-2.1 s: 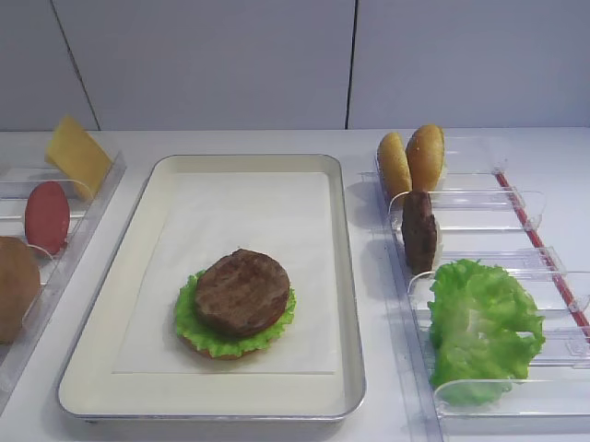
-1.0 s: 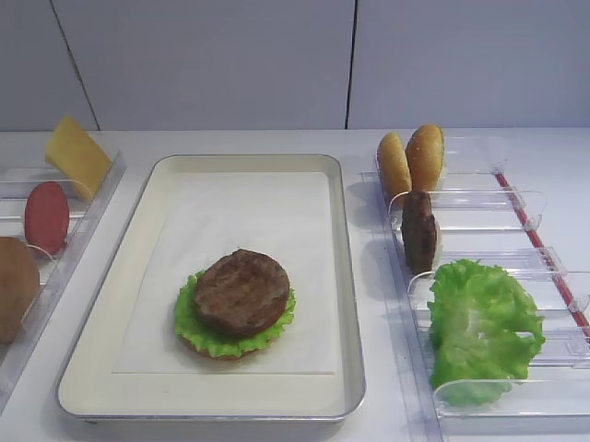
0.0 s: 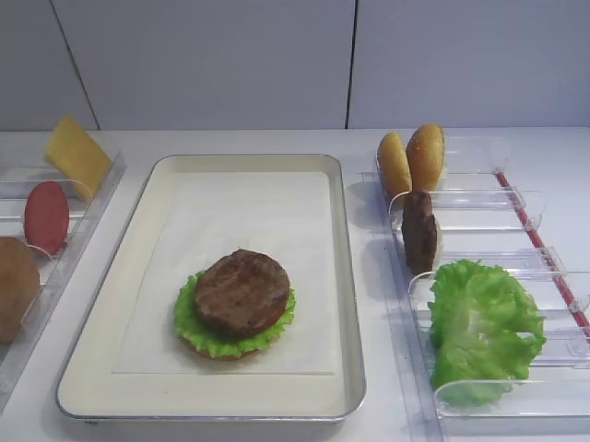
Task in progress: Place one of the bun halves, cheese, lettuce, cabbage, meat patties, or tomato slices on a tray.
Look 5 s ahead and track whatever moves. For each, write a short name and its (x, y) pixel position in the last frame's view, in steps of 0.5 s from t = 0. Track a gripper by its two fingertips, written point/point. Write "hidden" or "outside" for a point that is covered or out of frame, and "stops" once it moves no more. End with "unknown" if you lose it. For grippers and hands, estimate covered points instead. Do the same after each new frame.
robot's left gripper: outside (13, 99)/(39, 98) (46, 129)/(69, 129) (55, 140)/(77, 141) (60, 145)/(76, 146) (56, 147)/(70, 147) (54, 142)/(68, 142) (66, 134)/(80, 134) (51, 127)/(66, 128) (58, 122)/(72, 123) (56, 126)/(70, 126)

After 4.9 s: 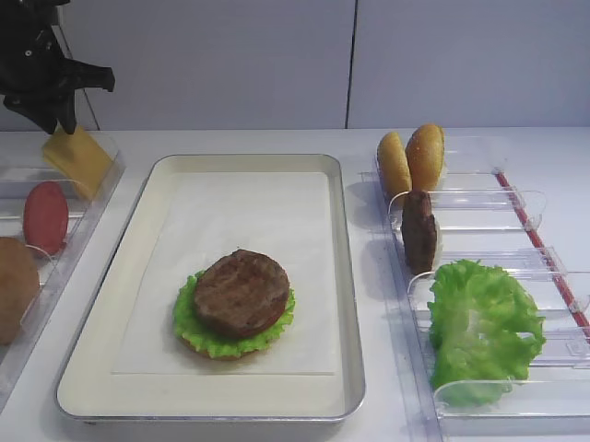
yellow cheese slice: (78, 159) (78, 160) (77, 160) (78, 160) (78, 160) (80, 160) (82, 158) (78, 161) (79, 161) (85, 129) (90, 69)
robot's left gripper: (59, 127)/(73, 127) (59, 124)/(74, 124) (59, 132)/(73, 132) (54, 131)/(73, 132) (62, 134)/(71, 134) (66, 135)/(67, 135) (71, 133)/(78, 133) (54, 135)/(78, 135) (63, 136)/(75, 136) (73, 111)/(73, 111) (87, 10)/(87, 10)

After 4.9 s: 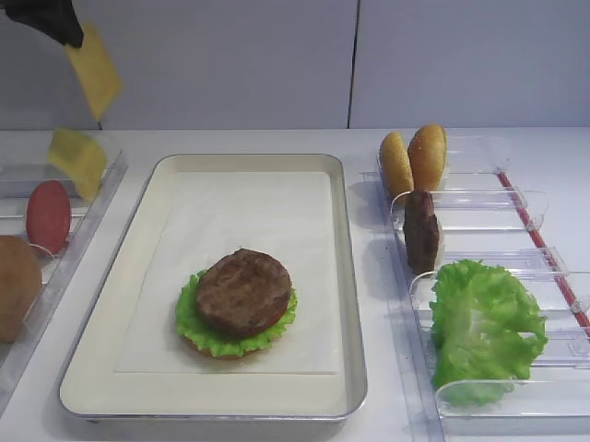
yellow cheese slice: (93, 72) (79, 62) (170, 179) (220, 218) (248, 234) (253, 256) (246, 265) (245, 270) (245, 276) (244, 281) (242, 283)
robot's left gripper: (83, 33)/(83, 32) (59, 18)/(59, 18) (131, 157)/(131, 157) (192, 190)/(192, 190) (227, 206)/(227, 206) (223, 238)/(223, 238) (210, 248)/(210, 248) (204, 263)/(204, 263) (205, 264)/(205, 264) (205, 274)/(205, 274) (200, 281)/(203, 279)

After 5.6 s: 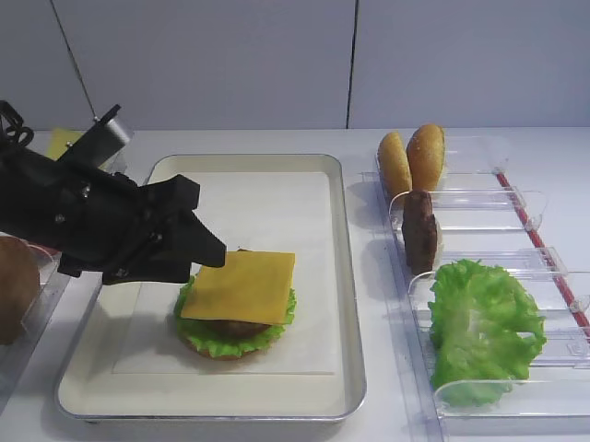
robot's left gripper: (196, 271)/(222, 259) (106, 237)/(140, 236) outside/(17, 163) outside outside stops

